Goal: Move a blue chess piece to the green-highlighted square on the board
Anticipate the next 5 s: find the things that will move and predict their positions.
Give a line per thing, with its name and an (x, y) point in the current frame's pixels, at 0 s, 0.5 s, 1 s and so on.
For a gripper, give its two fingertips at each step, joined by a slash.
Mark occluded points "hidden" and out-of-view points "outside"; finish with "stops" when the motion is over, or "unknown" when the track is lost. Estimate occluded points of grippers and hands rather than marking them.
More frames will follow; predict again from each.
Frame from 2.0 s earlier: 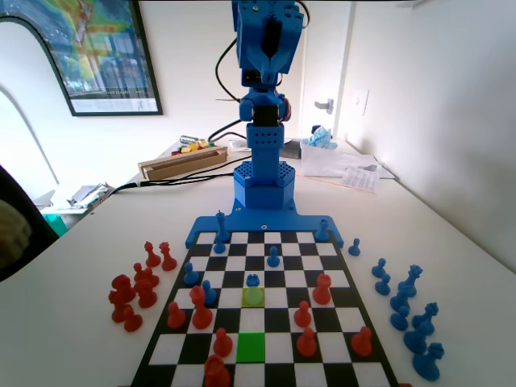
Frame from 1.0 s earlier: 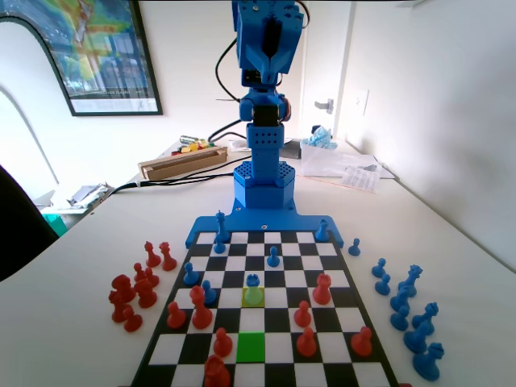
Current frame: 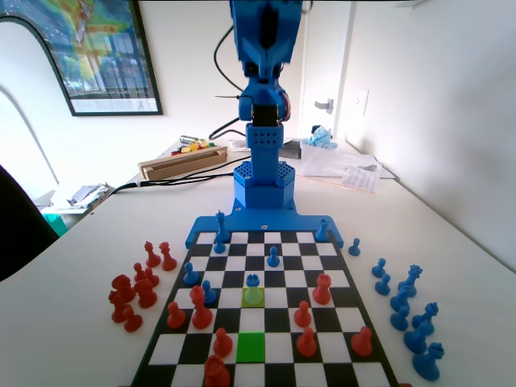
blue chess rook: (253, 290) (253, 290) (253, 290) (253, 290) (253, 290) (253, 290) (253, 290) (253, 290) (252, 292) (251, 305) (251, 328)
gripper: (259, 100)/(259, 100) (243, 122)/(243, 122) (224, 220)/(224, 220) (229, 276)/(240, 279) (239, 284)/(257, 290) (244, 294)/(261, 299) (248, 302)/(264, 308) (245, 305)/(253, 309) (244, 306)/(248, 308) (246, 326)/(251, 328) (243, 342)/(248, 345)

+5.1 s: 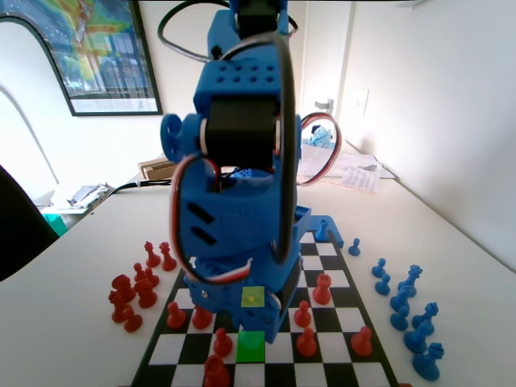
gripper: (243, 344)/(248, 347) (243, 350)/(248, 353) (243, 354)/(248, 357) (243, 354)/(254, 361) (242, 342)/(256, 349) (250, 274)/(254, 275) (270, 128)/(270, 128) (268, 82)/(268, 82) (266, 96)/(266, 96) (263, 101)/(263, 101) (261, 97)/(265, 98)

